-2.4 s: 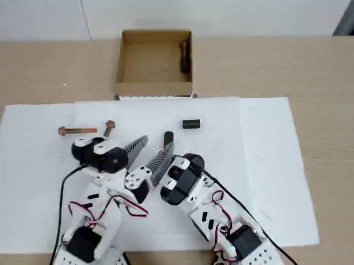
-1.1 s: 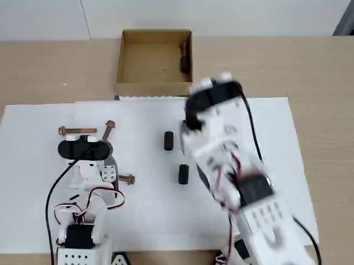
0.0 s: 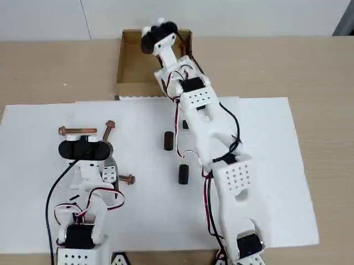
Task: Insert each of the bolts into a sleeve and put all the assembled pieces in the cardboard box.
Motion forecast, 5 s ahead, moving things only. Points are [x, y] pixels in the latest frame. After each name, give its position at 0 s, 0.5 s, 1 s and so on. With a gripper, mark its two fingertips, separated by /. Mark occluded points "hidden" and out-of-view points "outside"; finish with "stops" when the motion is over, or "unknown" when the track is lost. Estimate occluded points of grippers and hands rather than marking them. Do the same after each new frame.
black sleeve: [169, 141] [169, 141] [169, 141] [169, 141] [169, 141] [169, 141] [169, 141] [169, 141] [167, 130] hidden hidden
left gripper: [102, 142]/[107, 142] [102, 142]/[107, 142] [102, 142]/[107, 142] [102, 142]/[107, 142] [102, 142]/[107, 142] [102, 142]/[107, 142] [102, 142]/[107, 142] [102, 142]/[107, 142] [102, 142]/[107, 142] [102, 142]/[107, 142] [94, 143]/[100, 143]
right gripper: [164, 63]/[175, 59] [163, 66]/[177, 60] [165, 80]/[181, 75] [169, 99]/[185, 98] [162, 123]/[181, 123] [158, 139]/[178, 138] [160, 140]/[176, 139] [163, 141]/[174, 140] [161, 130]/[172, 129] [182, 121]/[195, 121] [206, 141]/[219, 142]

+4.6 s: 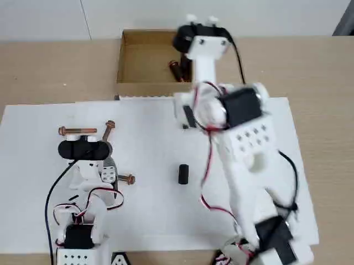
black sleeve: hidden hidden [236, 167] [236, 168] [236, 168] [235, 169] [235, 169] [237, 169] [238, 168] [238, 164] [233, 154]
copper bolt: [106, 137] [106, 137] [106, 137] [106, 137] [106, 137] [106, 137] [106, 136] [106, 131] [106, 125] [106, 115] hidden
left gripper: [102, 142]/[107, 142] [92, 143]/[98, 143] [83, 142]/[91, 143] [86, 136]/[97, 139] [88, 130]/[103, 135] [93, 128]/[108, 134] [99, 129]/[112, 134] [100, 124]/[111, 128] [102, 119]/[110, 122] [103, 112]/[110, 114] [105, 109]/[112, 111]
right gripper: [188, 119]/[200, 120] [210, 146]/[224, 148] [228, 168]/[242, 170] [228, 168]/[242, 171] [228, 169]/[242, 172] [227, 169]/[241, 172] [227, 170]/[241, 172] [228, 170]/[243, 171] [230, 169]/[244, 169] [229, 163]/[244, 163] [224, 151]/[239, 151]

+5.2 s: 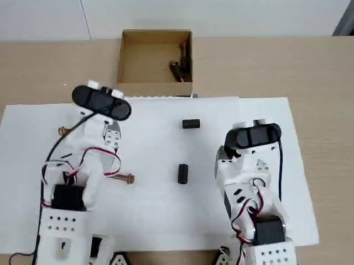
black sleeve: [230, 149] [202, 145] [177, 149] [166, 155] [169, 154] [167, 156] hidden [165, 157] hidden hidden [194, 131]
copper bolt: hidden [108, 119] [125, 125] [135, 125] [145, 134] [148, 140] [162, 153] [163, 155] hidden hidden [193, 128]
left gripper: [106, 109]/[113, 111] [102, 112]/[111, 111] [117, 118]/[125, 115] [128, 118]/[135, 114] [138, 127]/[145, 123] [141, 132]/[148, 128] [158, 148]/[165, 145] [151, 146]/[170, 150] [138, 131]/[165, 138] [119, 135]/[136, 139] [101, 139]/[106, 139]
right gripper: [222, 146]/[236, 145] [196, 146]/[209, 142] [170, 152]/[183, 145] [159, 158]/[170, 149] [162, 158]/[172, 147] [160, 159]/[170, 148] [159, 159]/[170, 149] [159, 160]/[170, 149] [159, 160]/[170, 149] [172, 146]/[184, 139] [185, 133]/[199, 129]

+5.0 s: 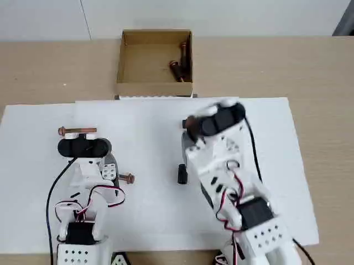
black sleeve: [194, 131] [179, 82] [168, 57] hidden hidden hidden hidden hidden [169, 74] stops
copper bolt: [193, 128] hidden [168, 54] hidden hidden hidden hidden hidden [167, 66] stops
right gripper: [185, 133]/[199, 129] [170, 86]/[185, 82] [162, 63]/[174, 58] [160, 69]/[170, 63] [162, 76]/[175, 69] [164, 82]/[180, 75] [168, 99]/[185, 93] [173, 130]/[191, 127] [179, 162]/[197, 161] [179, 167]/[194, 166] [178, 172]/[191, 171]

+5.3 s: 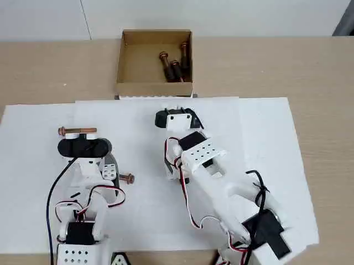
black sleeve: [184, 174] [179, 163] [178, 147] hidden hidden hidden hidden [217, 176] [217, 176] [217, 176] [218, 168]
copper bolt: [116, 177] [116, 177] [116, 177] [116, 177] [116, 177] [116, 177] [116, 177] [116, 176] [117, 174] [121, 167] hidden
left gripper: [102, 140]/[107, 140] [102, 140]/[107, 140] [96, 139]/[101, 139] [82, 139]/[88, 139] [79, 147]/[87, 150] [86, 156]/[97, 166] [98, 160]/[106, 176] [110, 166]/[112, 182] [116, 170]/[115, 178] [121, 163]/[120, 171] [126, 144]/[128, 151]
right gripper: [178, 174]/[190, 174] [173, 163]/[185, 162] [177, 143]/[190, 145] [194, 147]/[208, 150] [209, 166]/[223, 169] [212, 178]/[225, 181] [211, 179]/[224, 182] [210, 176]/[224, 178] [210, 176]/[224, 177] [210, 176]/[224, 177] [211, 169]/[226, 169]

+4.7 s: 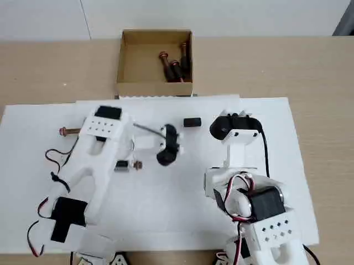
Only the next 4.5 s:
black sleeve: [217, 176] [220, 164] [219, 160] [218, 158] [203, 161] [177, 168] [164, 169] [160, 169] [161, 169] hidden
copper bolt: [123, 165] hidden hidden hidden hidden [127, 145] [127, 145] [134, 147] [149, 156] [154, 165]
left gripper: [123, 161]/[122, 168] [128, 134]/[132, 139] [124, 121]/[130, 124] [117, 112]/[125, 113] [117, 119]/[125, 118] [121, 137]/[129, 133] [122, 140]/[129, 136] [130, 143]/[136, 139] [145, 153]/[152, 149] [150, 162]/[158, 159]
right gripper: [210, 176]/[224, 177] [212, 165]/[227, 164] [211, 160]/[226, 158] [210, 158]/[225, 154] [195, 162]/[209, 157] [170, 170]/[183, 163] [157, 172]/[169, 162] [153, 172]/[164, 161] stops

